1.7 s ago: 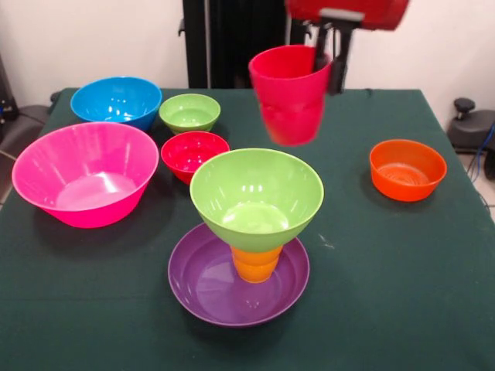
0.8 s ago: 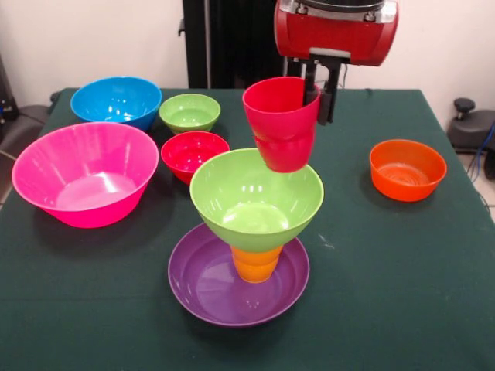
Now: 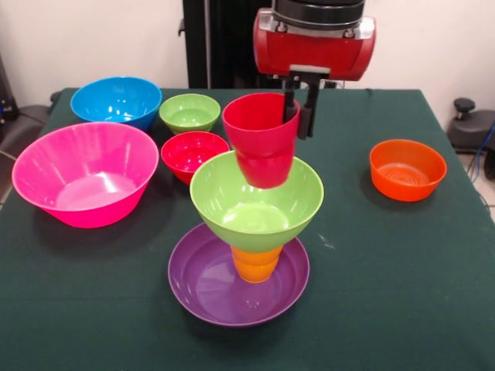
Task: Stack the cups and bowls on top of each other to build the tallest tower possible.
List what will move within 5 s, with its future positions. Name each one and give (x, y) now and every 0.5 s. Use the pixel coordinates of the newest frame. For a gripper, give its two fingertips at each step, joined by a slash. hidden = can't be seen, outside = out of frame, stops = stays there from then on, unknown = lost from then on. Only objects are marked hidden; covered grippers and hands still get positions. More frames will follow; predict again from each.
red cup: (262, 140) (252, 150) (256, 168) (261, 183) (257, 187) (256, 189) (261, 189) (265, 184) (267, 178) (263, 176) (245, 177)
gripper: (300, 135)/(300, 135) (282, 143)/(282, 143) (293, 164)/(293, 164) (296, 179)/(296, 179) (293, 183)/(293, 183) (289, 184)/(289, 184) (298, 185)/(298, 185) (301, 178)/(301, 178) (302, 173)/(302, 173) (299, 171)/(299, 171) (280, 173)/(280, 173)

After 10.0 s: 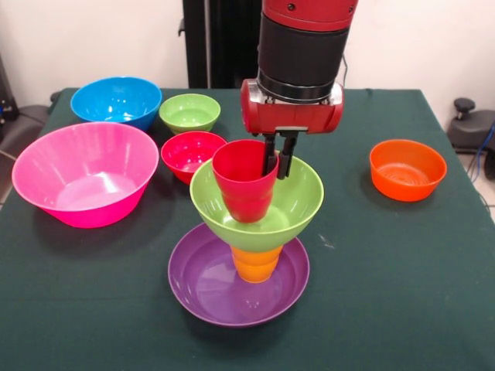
red cup: (246, 180) (248, 181) (250, 184) (260, 187) (267, 189) stops
gripper: (278, 176)/(278, 176) (280, 177)/(280, 177) (282, 179)/(282, 179) (289, 181)/(284, 181) (305, 181)/(272, 181) (310, 169)/(276, 170) (335, 91)/(297, 91) (309, 21)/(268, 20) outside (238, 11)/(202, 13) (253, 30)/(221, 33)

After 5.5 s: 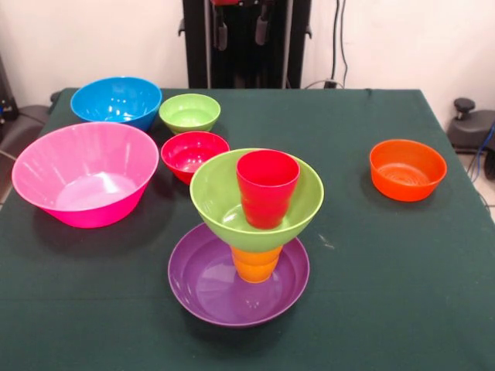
gripper: (260, 42)/(230, 46) (242, 45)/(214, 49) (211, 51)/(184, 54) (223, 71)/(199, 76) (220, 84)/(198, 90) (204, 85)/(182, 91) (198, 82)/(175, 88) (182, 81)/(159, 85) (169, 81)/(146, 85) (171, 88)/(149, 93) (181, 97)/(160, 104)

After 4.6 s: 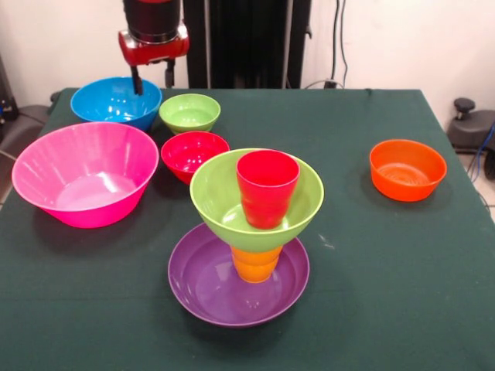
blue bowl: (117, 106) (117, 106) (117, 106) (117, 106) (117, 106) (132, 104) (128, 89) (126, 92) (123, 102) (120, 106) (113, 108)
small green bowl: (189, 114) (189, 114) (189, 114) (189, 114) (189, 114) (200, 114) stops
gripper: (172, 89)/(149, 94) (182, 98)/(161, 105) (178, 99)/(158, 106) (167, 96)/(146, 102) (175, 97)/(154, 103) (176, 99)/(158, 106) (171, 97)/(154, 105) (170, 96)/(153, 103) (163, 91)/(144, 97) (158, 90)/(138, 95) (161, 96)/(141, 101)

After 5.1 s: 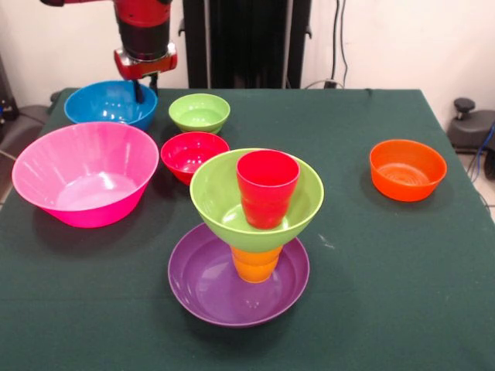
blue bowl: (111, 109) (107, 108) (104, 101) (109, 70) (131, 56) (159, 70) (170, 64) (211, 55) (255, 63) (251, 75) (204, 92)
gripper: (158, 100)/(147, 103) (152, 102)/(150, 102) (147, 94)/(147, 94) (154, 58)/(154, 58) (178, 37)/(178, 37) (206, 46)/(206, 46) (222, 44)/(222, 44) (258, 23)/(258, 23) (312, 31)/(312, 31) (310, 44)/(310, 44) (264, 63)/(264, 63)

